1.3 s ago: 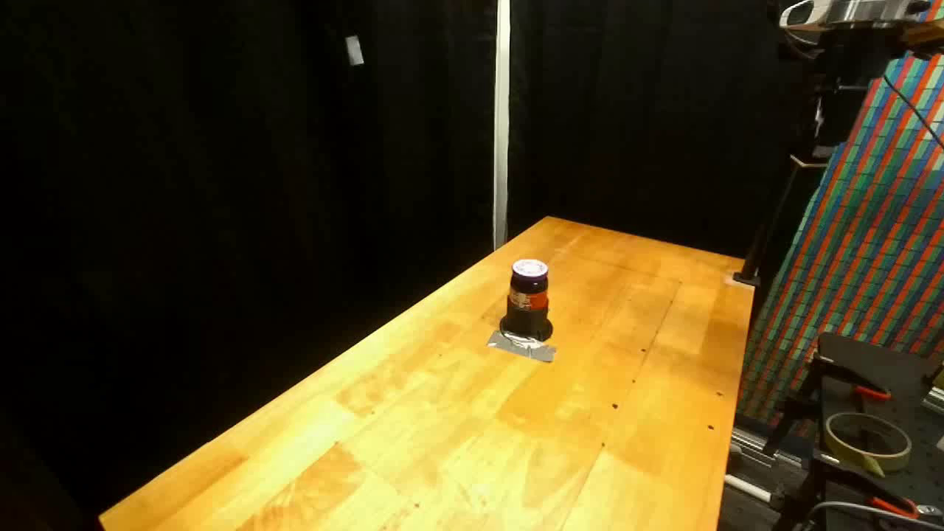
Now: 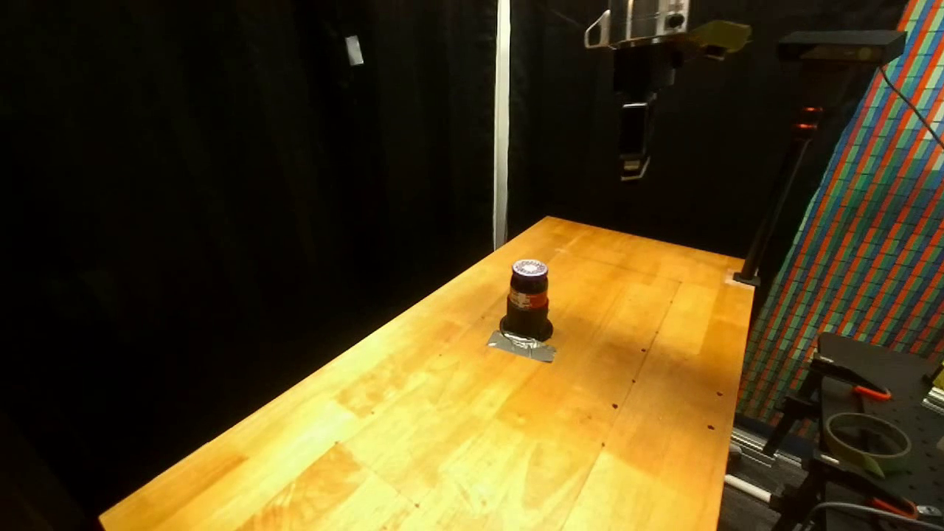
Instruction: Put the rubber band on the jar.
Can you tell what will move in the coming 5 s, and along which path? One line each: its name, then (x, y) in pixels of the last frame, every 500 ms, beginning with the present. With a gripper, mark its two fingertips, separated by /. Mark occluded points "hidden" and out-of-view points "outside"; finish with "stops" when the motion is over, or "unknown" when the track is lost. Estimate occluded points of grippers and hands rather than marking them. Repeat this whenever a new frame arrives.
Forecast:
thin rubber band: (634, 171) (544, 193) (510, 232) (516, 248) (519, 260) (520, 270) (527, 272) (536, 276) (540, 280) (537, 281) (531, 281)
gripper: (641, 168)/(634, 184) (554, 192)/(533, 208) (522, 223)/(499, 240) (530, 243)/(507, 261) (533, 255)/(510, 274) (532, 266)/(510, 284) (539, 266)/(516, 283) (555, 271)/(530, 286) (570, 284)/(545, 297) (558, 287)/(548, 292) (557, 276)/(555, 277)

